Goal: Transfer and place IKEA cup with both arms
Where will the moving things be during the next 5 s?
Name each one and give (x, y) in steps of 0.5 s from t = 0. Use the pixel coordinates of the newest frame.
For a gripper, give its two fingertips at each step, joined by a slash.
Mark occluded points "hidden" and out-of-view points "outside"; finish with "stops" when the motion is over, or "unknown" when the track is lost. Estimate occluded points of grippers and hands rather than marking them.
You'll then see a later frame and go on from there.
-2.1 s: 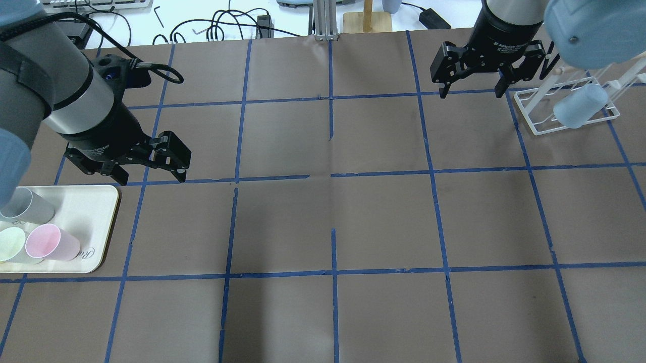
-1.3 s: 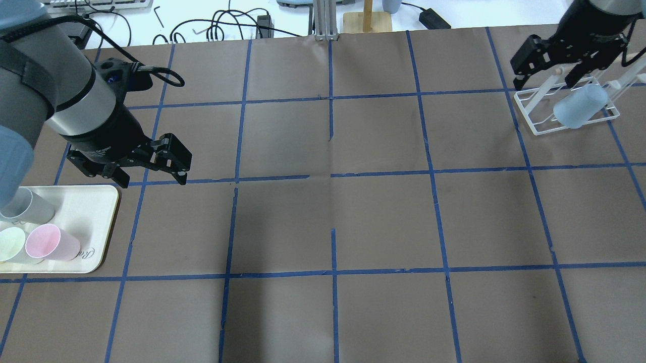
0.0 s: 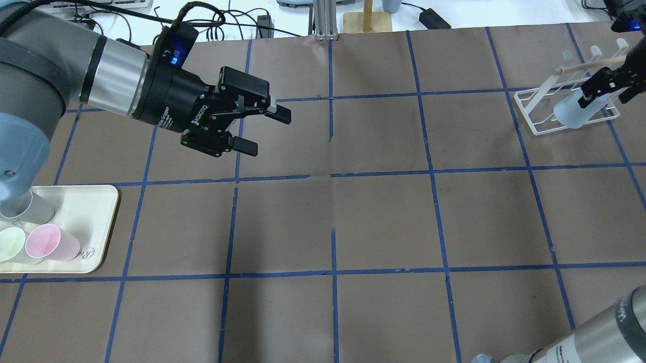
light blue cup: (580, 106) (580, 106) (580, 106) (580, 106) (588, 94) (554, 74) (508, 51) (463, 28) (433, 36) (404, 46) (378, 62)
robot's left gripper: (260, 150)/(290, 120) (302, 137)/(315, 91) (329, 121)/(327, 66) (352, 116)/(347, 62) (358, 109)/(350, 60) (362, 101)/(350, 52) (367, 96)/(352, 46) (367, 95)/(352, 46) (366, 90)/(349, 42) (365, 80)/(348, 33) (362, 73)/(346, 27)
robot's right gripper: (584, 104)/(622, 99) (578, 102)/(615, 98) (574, 103)/(610, 99) (577, 102)/(604, 99) (584, 91)/(609, 88) (613, 49)/(641, 47) (524, 16)/(542, 22) (470, 7)/(474, 20) (447, 26)/(445, 39) (416, 40)/(414, 52) (388, 58)/(388, 69)

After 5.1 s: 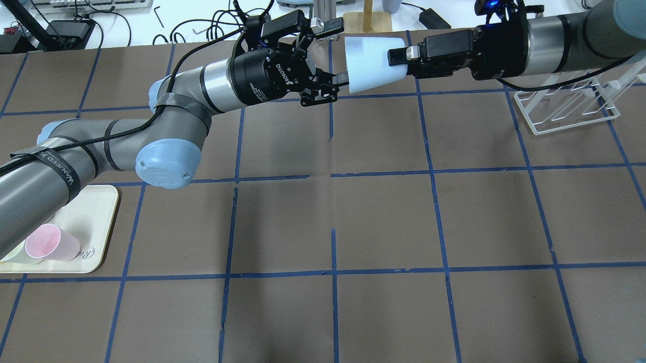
light blue cup: (374, 64) (371, 68) (367, 73) (363, 77) (361, 75) (340, 74) (297, 73) (257, 73) (209, 102) (151, 141) (95, 163)
robot's left gripper: (362, 72)/(345, 26) (364, 72)/(349, 31) (368, 65)/(360, 43) (367, 61)/(365, 53) (364, 57)/(363, 55) (328, 56)/(328, 54) (303, 58)/(303, 56) (267, 47)/(268, 46) (227, 94)/(229, 93) (174, 143)/(176, 142) (114, 163)/(116, 163)
robot's right gripper: (387, 59)/(387, 70) (380, 64)/(380, 75) (370, 74)/(370, 84) (377, 72)/(377, 86) (409, 61)/(409, 76) (450, 78)/(457, 90) (479, 101)/(508, 101) (459, 92)/(506, 87) (459, 81)/(510, 85) (461, 75)/(514, 80) (447, 77)/(498, 81)

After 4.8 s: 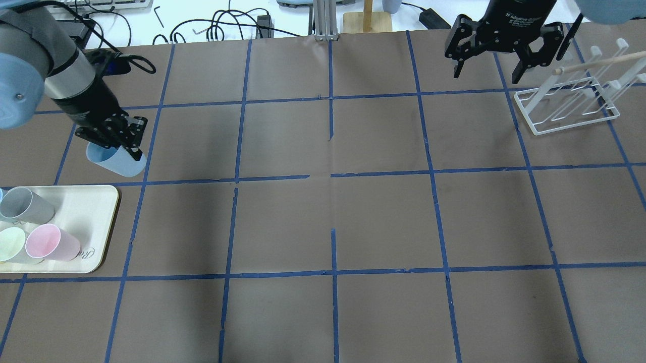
light blue cup: (116, 157) (74, 169) (62, 178) (61, 186) (58, 197) (59, 199) (69, 202) stops
robot's left gripper: (140, 157)/(142, 157) (93, 171)/(95, 171) (81, 182)/(82, 182) (79, 189)/(81, 189) (76, 200)/(77, 200) (77, 203)/(80, 204) (62, 198)/(88, 203) (69, 172)/(107, 178) (117, 152)/(161, 157) (146, 159)/(196, 161) (141, 165)/(192, 168)
robot's right gripper: (458, 75)/(511, 80) (438, 77)/(488, 80) (436, 76)/(486, 79) (438, 75)/(488, 79) stops

